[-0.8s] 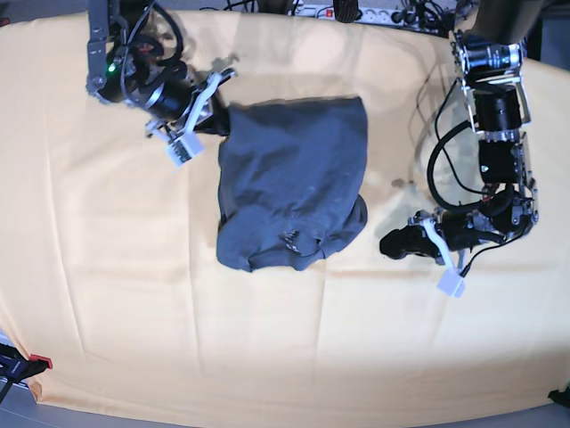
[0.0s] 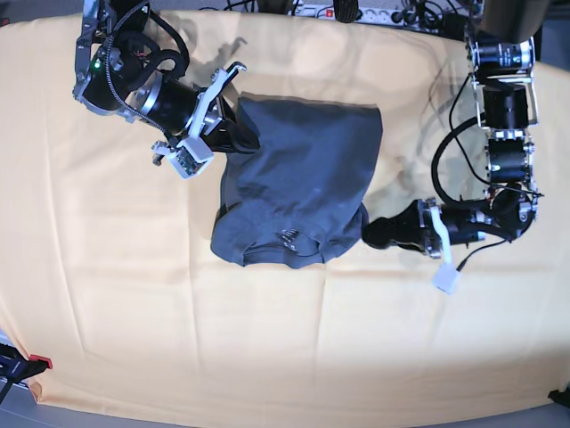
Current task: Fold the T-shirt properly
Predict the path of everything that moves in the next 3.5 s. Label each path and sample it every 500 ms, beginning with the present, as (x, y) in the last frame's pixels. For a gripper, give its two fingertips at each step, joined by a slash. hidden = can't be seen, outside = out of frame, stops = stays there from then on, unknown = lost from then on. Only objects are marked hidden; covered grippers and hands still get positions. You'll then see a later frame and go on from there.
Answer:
robot's left gripper: (369, 239)/(368, 239) (355, 241)/(355, 240) (376, 244)/(375, 244) (400, 220)/(399, 220) (420, 120)/(419, 119) outside outside outside
robot's right gripper: (262, 145)/(261, 147) (274, 118)/(273, 119) (278, 147)/(277, 149) (192, 166)/(191, 167) (85, 85)/(84, 85) outside outside outside

